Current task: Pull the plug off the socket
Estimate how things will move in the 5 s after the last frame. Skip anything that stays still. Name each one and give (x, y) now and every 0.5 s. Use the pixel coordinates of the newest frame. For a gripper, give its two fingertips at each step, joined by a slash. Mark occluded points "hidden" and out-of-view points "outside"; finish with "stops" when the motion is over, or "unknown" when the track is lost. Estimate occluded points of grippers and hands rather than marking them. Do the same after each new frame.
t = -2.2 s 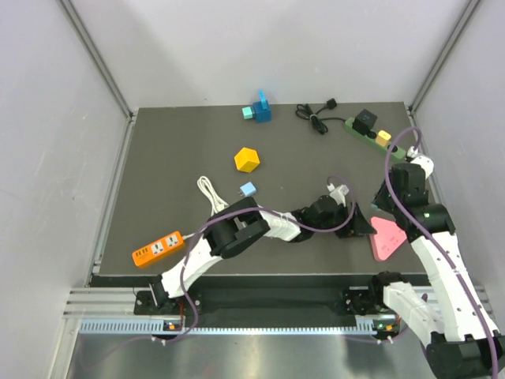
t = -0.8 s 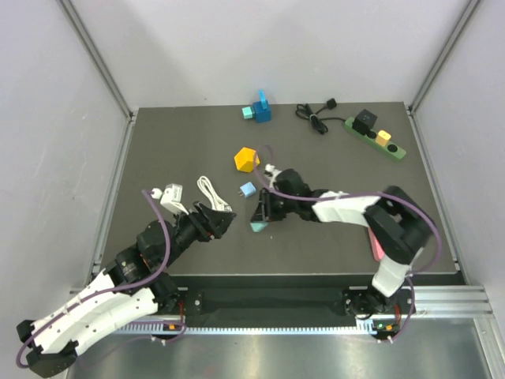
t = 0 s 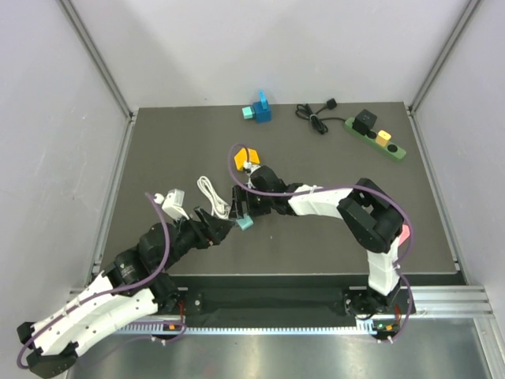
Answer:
teal plug: (248, 113) (248, 113) (248, 113) (248, 113) (248, 113) (248, 113) (248, 113) (248, 113) (248, 112) (249, 115) (253, 124)
dark blue cube socket: (262, 112) (262, 112) (262, 112) (262, 112) (262, 112) (262, 112) (262, 112) (262, 112) (262, 112) (264, 115) (267, 124)
flat bright blue plug: (263, 99) (263, 99) (263, 99) (263, 99) (263, 99) (263, 99) (263, 99) (263, 99) (263, 99) (264, 102) (268, 112)
robot's left gripper: (218, 225)/(234, 222) (228, 227)/(246, 224) (237, 209)/(256, 208) (239, 174)/(254, 171) (236, 133)/(244, 126) (239, 123)/(244, 115) (239, 120)/(244, 109) (243, 117)/(246, 108) (246, 119)/(248, 112) (247, 119)/(249, 114) (250, 130)/(252, 125)
robot's right gripper: (230, 217)/(248, 213) (250, 202)/(274, 196) (283, 184)/(310, 182) (288, 157)/(314, 160) (294, 138)/(315, 145) (289, 146)/(308, 151) (293, 140)/(311, 146) (292, 139)/(310, 145) (294, 139)/(312, 145) (291, 138)/(308, 143) (286, 140)/(303, 143)

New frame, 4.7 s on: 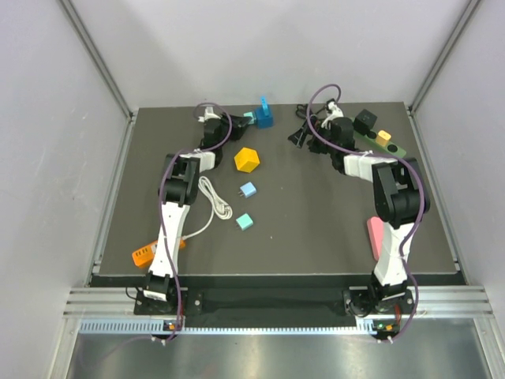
teal plug: (250, 118) (256, 127) (266, 130) (278, 136) (282, 140) (285, 143) stops
dark blue cube socket: (264, 118) (270, 128) (278, 136) (289, 145) (293, 149) (295, 152) stops
flat bright blue plug: (264, 105) (273, 117) (288, 126) (299, 136) (305, 143) (309, 148) stops
robot's left gripper: (248, 124)/(250, 119) (255, 132)/(258, 128) (263, 134)/(267, 131) (274, 141)/(279, 139) (278, 145)/(284, 143) stops
robot's right gripper: (289, 138)/(306, 142) (285, 141)/(303, 144) (286, 141)/(303, 145) (291, 140)/(307, 150) (296, 136)/(310, 150) (295, 139)/(308, 153) (296, 140)/(306, 152) stops

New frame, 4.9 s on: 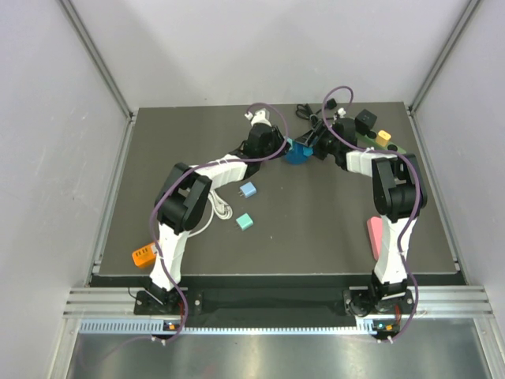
teal plug: (287, 144) (286, 143) (284, 143) (283, 144) (280, 145) (280, 145) (279, 145) (274, 143) (262, 143) (269, 172) (263, 209)
yellow cube socket: hidden hidden (248, 160) (248, 160) (248, 160) (248, 160) (248, 160) (245, 161) (236, 165) stops
robot's left gripper: (282, 147)/(287, 145) (281, 146)/(287, 143) (278, 147)/(283, 144) (277, 147)/(282, 144) (274, 150)/(278, 147) (275, 148)/(280, 146) (273, 148)/(278, 145) (270, 148)/(274, 145) (263, 144)/(267, 142) (265, 180)/(271, 180) (253, 211)/(267, 209)

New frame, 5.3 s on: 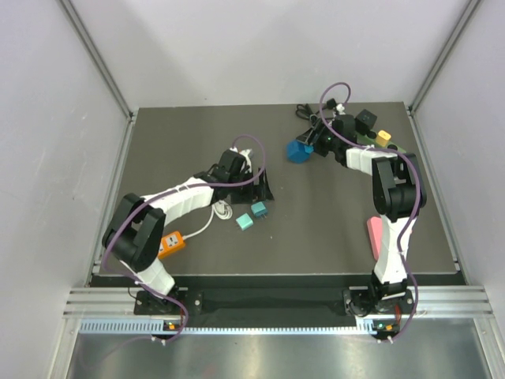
flat bright blue plug: (309, 146) (305, 149) (308, 151) (311, 154) (315, 156) (317, 155) (316, 154) (312, 153) (306, 153) (304, 154) (302, 153)
robot's left gripper: (251, 201)/(272, 199) (261, 178)/(281, 175) (264, 163)/(284, 159) (272, 161)/(293, 158) (285, 155)/(307, 154) (285, 160)/(307, 159) (285, 157)/(304, 156) (281, 152)/(297, 152) (277, 150)/(293, 152) (275, 150)/(291, 152) (273, 150)/(288, 151)
robot's right gripper: (297, 140)/(306, 146) (292, 144)/(301, 149) (289, 145)/(301, 153) (299, 146)/(313, 155) (335, 142)/(351, 154) (340, 144)/(354, 157) (334, 146)/(344, 156) (321, 150)/(328, 159) (307, 151)/(312, 157) (301, 153)/(304, 157) (300, 153)/(302, 157)

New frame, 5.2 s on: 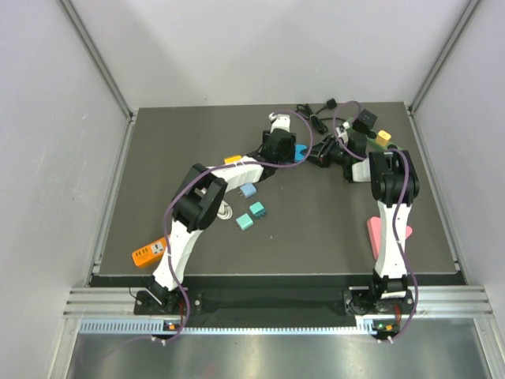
flat bright blue plug: (301, 152) (301, 152) (302, 154) (305, 156) (309, 158) (312, 160) (319, 161) (307, 174) (289, 198) (283, 222) (282, 224)
yellow cube socket: (234, 166) (234, 166) (234, 166) (234, 166) (234, 166) (234, 166) hidden hidden hidden (235, 181) (234, 181)
robot's left gripper: (273, 150)/(288, 151) (273, 150)/(288, 151) (272, 149)/(288, 151) (277, 151)/(292, 153) (279, 152)/(294, 154) (281, 153)/(296, 155) (246, 143)/(261, 143) (246, 144)/(261, 144) (248, 146)/(263, 146) (242, 155)/(262, 156) (240, 140)/(264, 140)
robot's right gripper: (300, 152)/(301, 155) (298, 151)/(299, 154) (299, 152)/(300, 153) (307, 155)/(307, 157) (309, 157)/(310, 159) (313, 160)/(313, 161) (328, 160)/(328, 162) (310, 159)/(311, 161) (284, 216)/(286, 217) (280, 221)/(287, 223) (285, 205)/(301, 208)

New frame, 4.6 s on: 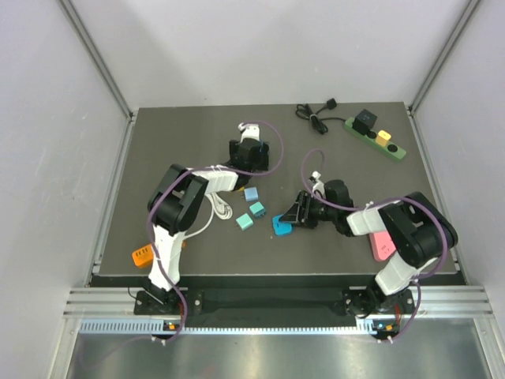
green power strip: (376, 139) (376, 139) (376, 139) (376, 139) (376, 139) (372, 142) (348, 160) (339, 164) stops
black cube adapter: (365, 122) (365, 122) (365, 122) (365, 122) (365, 122) (362, 124) (345, 139) (340, 143) stops
small yellow plug: (383, 138) (383, 138) (383, 138) (383, 138) (383, 138) (377, 142) (348, 160) (337, 164) hidden hidden hidden
robot's left gripper: (241, 158)/(262, 159) (241, 136)/(264, 137) (267, 135)/(286, 137) (271, 146)/(288, 153) (273, 144)/(289, 151) (273, 144)/(288, 150) (275, 145)/(288, 150) (305, 152)/(319, 159) (328, 156)/(344, 162) (333, 160)/(343, 164) (329, 160)/(338, 164)
robot's right gripper: (279, 219)/(287, 223) (289, 203)/(305, 206) (349, 184)/(370, 197) (382, 142)/(404, 157) (393, 120)/(411, 134) (383, 134)/(393, 143) (349, 163)/(360, 170) (349, 155)/(362, 163) (351, 159)/(355, 162) (346, 163)/(348, 166) (340, 160)/(345, 167)

